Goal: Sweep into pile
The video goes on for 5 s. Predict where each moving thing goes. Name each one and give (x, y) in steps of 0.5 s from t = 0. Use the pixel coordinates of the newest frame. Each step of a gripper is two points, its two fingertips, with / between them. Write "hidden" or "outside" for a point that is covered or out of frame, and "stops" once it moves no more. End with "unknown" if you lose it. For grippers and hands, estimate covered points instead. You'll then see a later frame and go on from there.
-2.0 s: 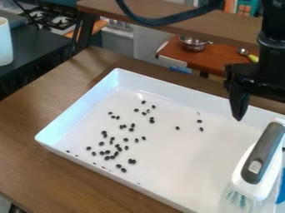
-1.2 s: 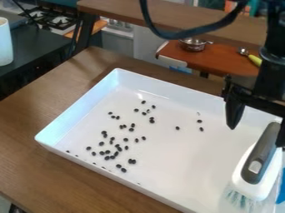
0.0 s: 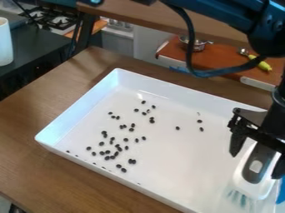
white scrub brush with gray handle: (257, 169) (259, 162) (263, 153) (269, 142) (277, 140) (272, 145) (268, 145) (248, 140) (218, 131) (188, 121) (169, 113)
black robot gripper: (233, 156)/(276, 178) (243, 153)/(275, 168) (251, 145)/(278, 155) (258, 132)/(283, 142) (268, 130)/(283, 139) (263, 135)/(283, 144) (257, 137)/(283, 145) (237, 133)/(261, 141) (205, 124)/(228, 131) (174, 114)/(196, 120) (154, 104)/(176, 110)

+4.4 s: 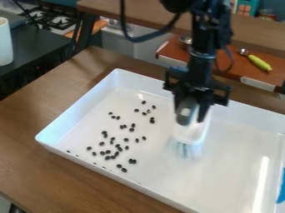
white scrub brush with gray handle: (191, 123) (173, 115) (154, 107) (150, 93) (204, 89) (232, 129) (209, 127) (187, 124) (158, 115) (134, 110) (120, 106)
black beans: (125, 139) (124, 138) (122, 138) (121, 137) (121, 137) (121, 137) (120, 137) (120, 137) (119, 137) (117, 137) (116, 137)
black robot gripper: (178, 116)/(200, 122) (158, 106)/(180, 112) (138, 96)/(160, 102) (132, 82)/(155, 87) (186, 80)/(212, 84) (217, 122)/(244, 128) (196, 121)/(221, 125) (175, 119)/(198, 123) (145, 110)/(167, 113) (120, 104)/(142, 107) (103, 98)/(126, 101)

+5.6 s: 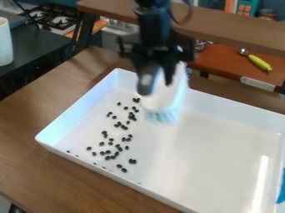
white scrub brush with gray handle: (164, 91) (170, 132) (155, 153) (129, 147) (104, 138) (114, 126) (143, 111) (168, 98) (173, 92) (166, 92) (159, 96)
black beans: (116, 137) (116, 137) (116, 137) (114, 136) (112, 136) (111, 137) (111, 138) stops
black robot gripper: (143, 82)/(168, 85) (152, 124)/(178, 130) (140, 143)/(164, 153) (113, 136)/(136, 145) (85, 129)/(108, 138) (96, 119)/(119, 125) (128, 106)/(152, 107) (155, 95)/(180, 90) (164, 92)/(185, 82) (161, 94)/(179, 84) (156, 98)/(173, 89)

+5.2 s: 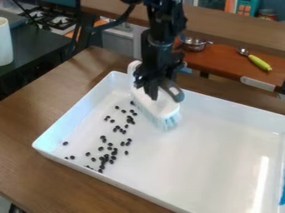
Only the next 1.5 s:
white scrub brush with gray handle: (156, 98) (149, 101) (139, 109) (127, 119)
black beans: (110, 139) (110, 140) (108, 143) (104, 148)
black robot gripper: (154, 100)/(171, 90) (146, 105)/(164, 95) (134, 113)/(153, 103) (120, 122)/(141, 112)

